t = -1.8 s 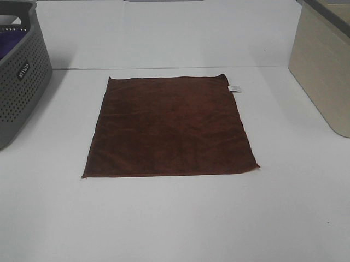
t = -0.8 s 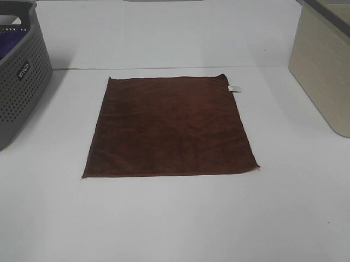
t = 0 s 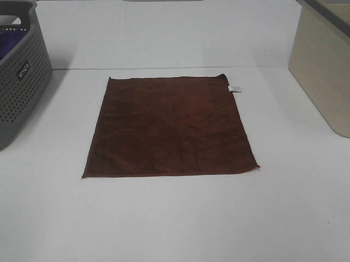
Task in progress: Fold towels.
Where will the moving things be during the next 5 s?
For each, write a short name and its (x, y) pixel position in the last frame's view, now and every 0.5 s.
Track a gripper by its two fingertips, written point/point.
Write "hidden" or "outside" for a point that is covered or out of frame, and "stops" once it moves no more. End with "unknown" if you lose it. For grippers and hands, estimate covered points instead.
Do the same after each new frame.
left gripper: outside outside outside outside outside outside outside (57, 121)/(17, 124) (84, 155)/(44, 166) (97, 144)/(64, 160) (113, 139)/(90, 161)
right gripper: outside outside outside outside outside outside outside (285, 94)/(327, 103) (257, 120)/(288, 131) (266, 126)/(290, 143) (254, 139)/(277, 154)

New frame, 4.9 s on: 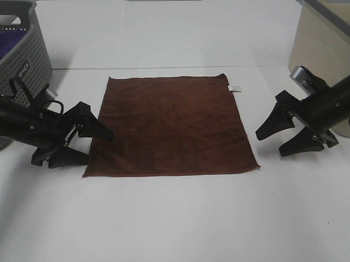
brown towel: (170, 129) (170, 127) (170, 128) (167, 149) (165, 144) (163, 132) (163, 125) (169, 126) (176, 126) (179, 126) (181, 126)
left gripper: (112, 138)/(88, 160) (117, 148)/(100, 161) (109, 165)/(104, 170) (91, 193)/(84, 198) (88, 166)/(82, 171) (89, 125)/(84, 129) (96, 104)/(92, 108) (110, 111)/(98, 116) (120, 113)/(97, 120) (126, 112)/(100, 122) (130, 112)/(108, 122)
right gripper: (258, 138)/(281, 154) (233, 152)/(251, 158) (236, 160)/(244, 163) (249, 188)/(256, 191) (245, 162)/(252, 166) (237, 122)/(242, 126) (231, 100)/(236, 104) (230, 107)/(239, 110) (232, 111)/(250, 115) (236, 110)/(263, 118) (240, 109)/(273, 120)

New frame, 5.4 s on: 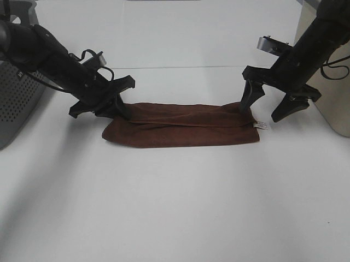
brown towel: (182, 125) (142, 112) (165, 114) (172, 116) (174, 117) (176, 117) (176, 117) (176, 117) (185, 116) (191, 116) (191, 116)
left gripper: (130, 116)/(125, 118) (100, 85)/(95, 86) (155, 78)/(150, 80) (184, 93)/(177, 95) (195, 85)/(176, 92) (202, 79)/(171, 90) (141, 89)/(110, 94) (135, 92)/(104, 96) (135, 92)/(104, 97) (134, 91)/(103, 96) (124, 65)/(89, 69)
right gripper: (241, 111)/(274, 121) (243, 113)/(276, 122) (243, 114)/(276, 122) (242, 113)/(276, 122) (237, 109)/(269, 120) (228, 103)/(258, 116) (182, 53)/(197, 80) (164, 85)/(183, 105) (188, 90)/(206, 110) (200, 79)/(220, 97) (232, 56)/(263, 67)

